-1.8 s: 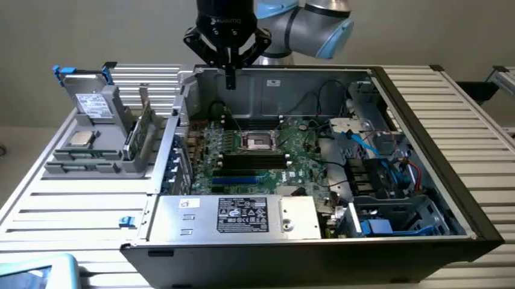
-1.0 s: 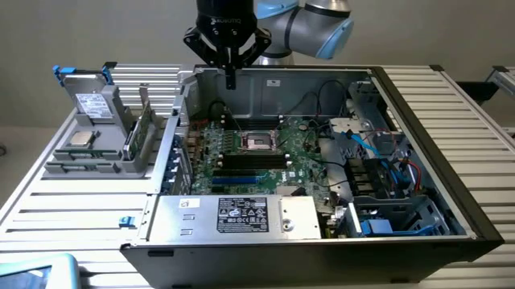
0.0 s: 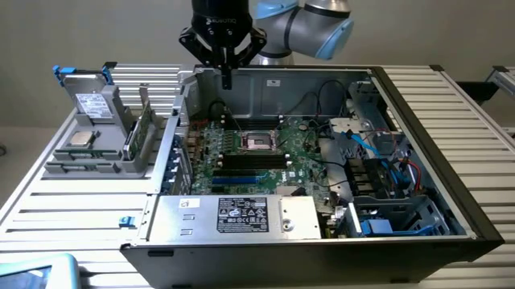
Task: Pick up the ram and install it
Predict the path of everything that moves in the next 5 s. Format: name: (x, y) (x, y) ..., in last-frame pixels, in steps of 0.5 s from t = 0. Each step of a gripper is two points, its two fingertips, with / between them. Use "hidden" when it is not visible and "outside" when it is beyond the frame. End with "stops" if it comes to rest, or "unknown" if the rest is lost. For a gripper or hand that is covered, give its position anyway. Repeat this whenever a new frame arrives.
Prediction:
gripper: (228, 85)/(227, 85) (219, 85)/(219, 85) (211, 85)/(210, 85) (203, 85)/(202, 85) (195, 84)/(194, 84) (185, 84)/(184, 84) (172, 83)/(171, 83) (159, 83)/(158, 83) (145, 83)/(144, 82) (132, 83)/(131, 83) (118, 83)/(118, 83)

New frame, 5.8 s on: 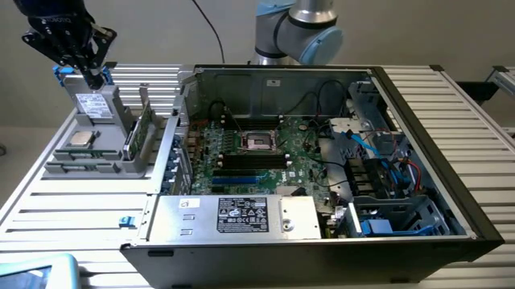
gripper: (97, 84)/(96, 84) (83, 85)/(83, 85) (70, 87)/(70, 87) (57, 88)/(57, 88) (46, 90)/(45, 90) stops

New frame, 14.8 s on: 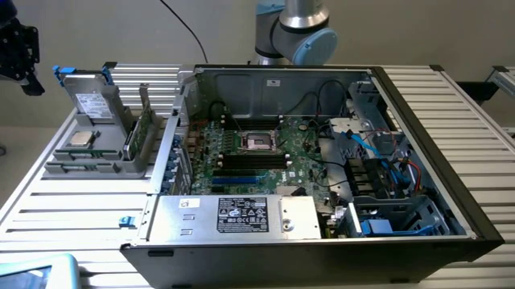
gripper: (36, 92)/(35, 92) (36, 93)/(36, 93) (36, 93)/(36, 93) (36, 93)/(36, 93) (39, 90)/(34, 96) (41, 86)/(31, 99) (43, 88)/(31, 103) (47, 93)/(36, 108) (53, 97)/(42, 112) (56, 102)/(45, 117) (58, 106)/(47, 121)

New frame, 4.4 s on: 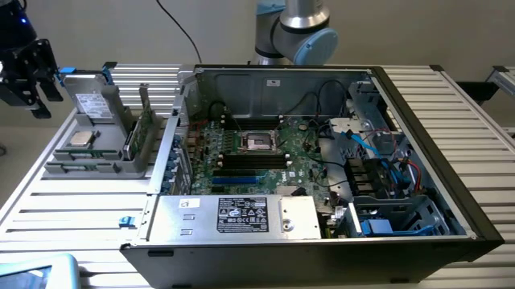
gripper: (55, 101)/(44, 116) (58, 105)/(47, 121) (60, 108)/(50, 124) (63, 112)/(52, 128) (64, 118)/(53, 134) (67, 122)/(56, 139) (73, 126)/(62, 142) (76, 130)/(66, 146) (78, 133)/(68, 150) (80, 137)/(70, 153) (83, 140)/(72, 156)

